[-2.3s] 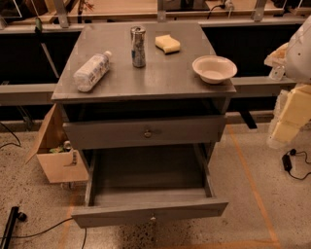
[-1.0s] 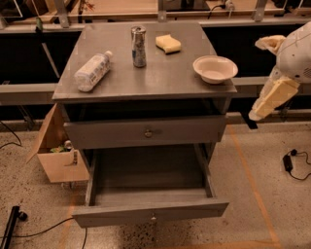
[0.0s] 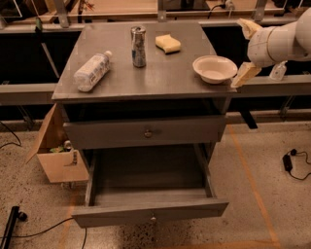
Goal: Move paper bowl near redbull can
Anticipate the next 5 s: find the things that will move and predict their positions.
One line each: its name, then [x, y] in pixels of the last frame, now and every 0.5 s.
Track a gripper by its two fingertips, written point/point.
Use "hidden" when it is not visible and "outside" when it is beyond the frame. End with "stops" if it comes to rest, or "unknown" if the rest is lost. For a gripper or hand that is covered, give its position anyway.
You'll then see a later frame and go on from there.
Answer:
robot gripper: [238, 21]/[233, 86] [236, 22]/[229, 86] [235, 26]/[226, 83] [228, 50]/[223, 76] [224, 57]/[222, 80] [222, 55]/[220, 89] [220, 66]/[219, 92] [220, 74]/[218, 92] [219, 76]/[218, 92] [220, 74]/[219, 87] [220, 68]/[220, 71]

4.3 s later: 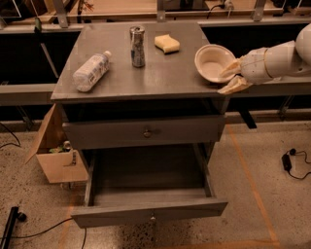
white paper bowl: [215, 64] [217, 66] [222, 71] [227, 76] stops
robot gripper: [220, 76]/[218, 92] [220, 70]/[220, 77] [224, 51]/[228, 68] [227, 35]/[234, 58] [227, 37]/[227, 40] [227, 40]/[227, 44] [243, 40]/[240, 60] [258, 39]/[249, 79] [264, 43]/[247, 93] [261, 46]/[243, 104] [243, 46]/[234, 107]

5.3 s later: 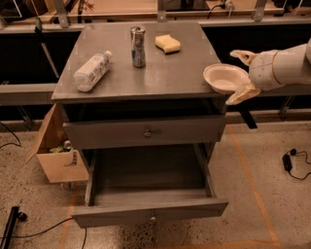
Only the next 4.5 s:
white paper bowl: [227, 78] [225, 76] [220, 72] [201, 61] [180, 48] [167, 50] [160, 57] [158, 62] [159, 65] [159, 65]
robot gripper: [231, 53]/[226, 103] [224, 67]/[222, 93] [219, 78]/[220, 85] [202, 69]/[203, 77] [183, 58]/[185, 66] [171, 59]/[173, 67] [165, 64]/[167, 71] [163, 63]/[166, 75] [163, 56]/[167, 81] [175, 40]/[183, 88]

